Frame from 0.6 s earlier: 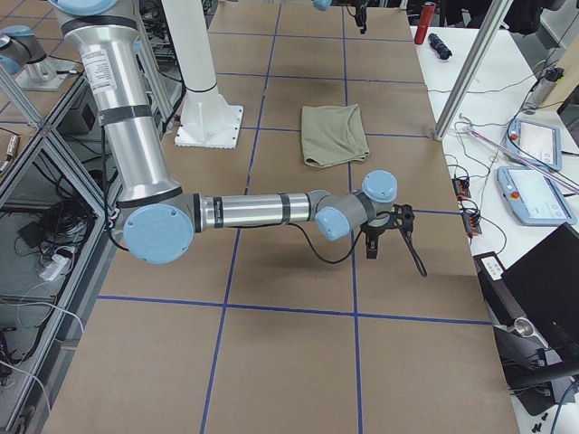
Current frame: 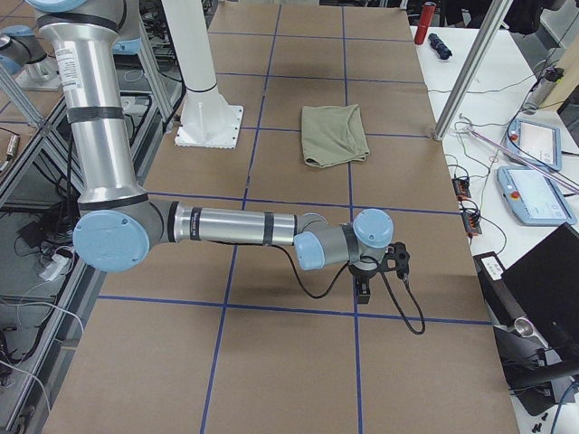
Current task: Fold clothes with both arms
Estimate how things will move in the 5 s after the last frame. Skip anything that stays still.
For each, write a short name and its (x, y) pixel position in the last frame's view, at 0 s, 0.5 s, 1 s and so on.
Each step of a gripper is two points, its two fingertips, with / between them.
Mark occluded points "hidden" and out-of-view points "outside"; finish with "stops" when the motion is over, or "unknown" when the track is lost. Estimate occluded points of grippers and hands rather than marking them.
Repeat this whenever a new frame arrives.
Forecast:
robot's right gripper: (357, 267)/(360, 296) (355, 270)/(357, 301) (352, 270)/(354, 302) (347, 272)/(348, 304) (343, 276)/(343, 308) (337, 278)/(336, 310) (335, 277)/(335, 308) (334, 277)/(333, 308) (331, 279)/(330, 311) stops

